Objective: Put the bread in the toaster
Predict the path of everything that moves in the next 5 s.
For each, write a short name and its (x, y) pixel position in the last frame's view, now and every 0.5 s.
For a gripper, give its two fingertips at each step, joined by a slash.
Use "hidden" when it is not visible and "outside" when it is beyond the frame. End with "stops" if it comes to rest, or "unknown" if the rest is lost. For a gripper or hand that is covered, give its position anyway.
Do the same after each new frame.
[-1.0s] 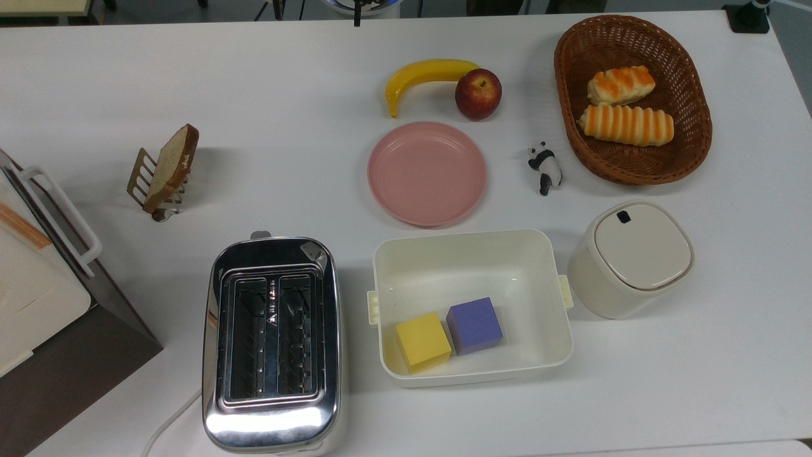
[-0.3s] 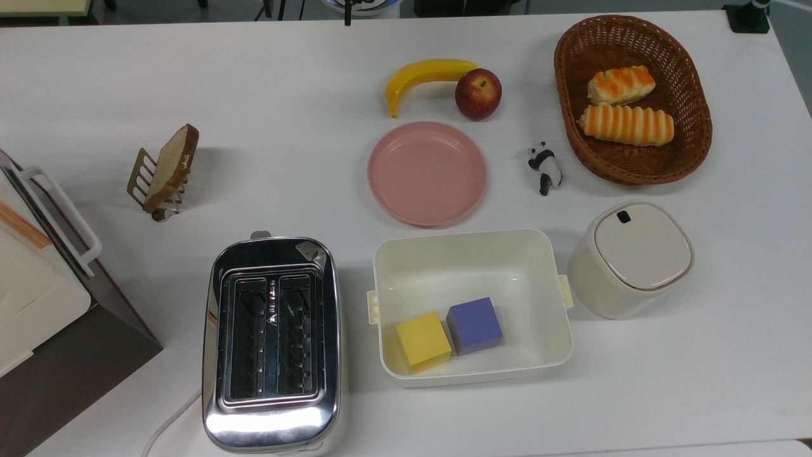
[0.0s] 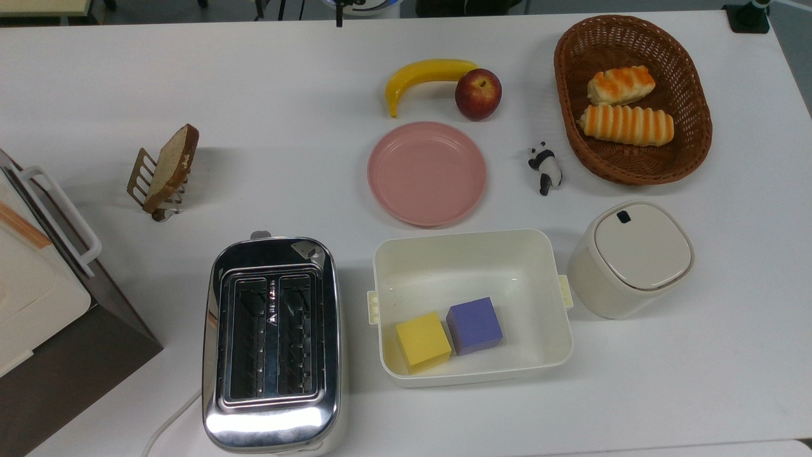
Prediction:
slice of bread: (171, 169) (171, 169) (171, 169) (171, 169) (171, 169) (169, 169) (160, 166) (120, 145) (150, 161) (221, 233) (272, 309)
black two-finger gripper: (260, 19)/(339, 27) (237, 16)/(310, 20) (198, 46)/(266, 47) (184, 86)/(245, 86) (168, 118)/(219, 120) (167, 137)/(199, 139) (160, 136)/(176, 139) (119, 111)/(137, 115) (152, 119)/(172, 123) (222, 181)/(244, 184) (275, 257)/(297, 261)

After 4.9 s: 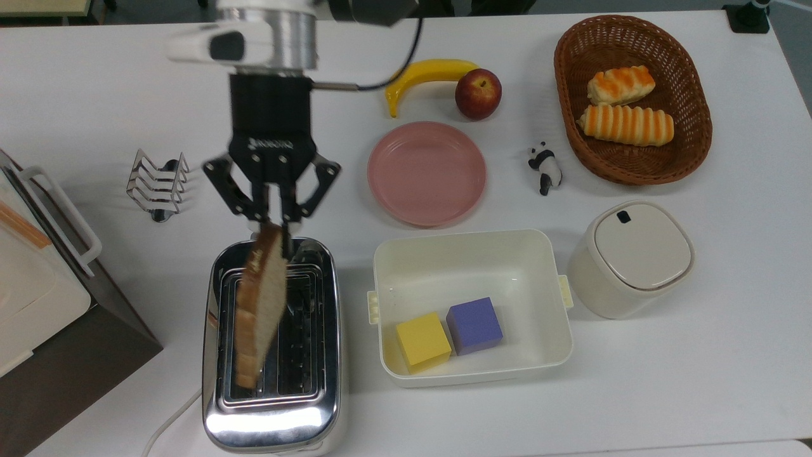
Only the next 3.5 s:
slice of bread: (261, 305) (295, 317) (288, 306) (282, 296) (282, 296) (290, 330) (296, 338) (292, 337)
black two-finger gripper: (265, 253)/(287, 256) (297, 266)/(318, 269) (292, 258)/(314, 260) (281, 249)/(304, 251) (275, 248)/(298, 249) (277, 251)/(306, 251) (257, 236)/(322, 232) (261, 168)/(338, 163)

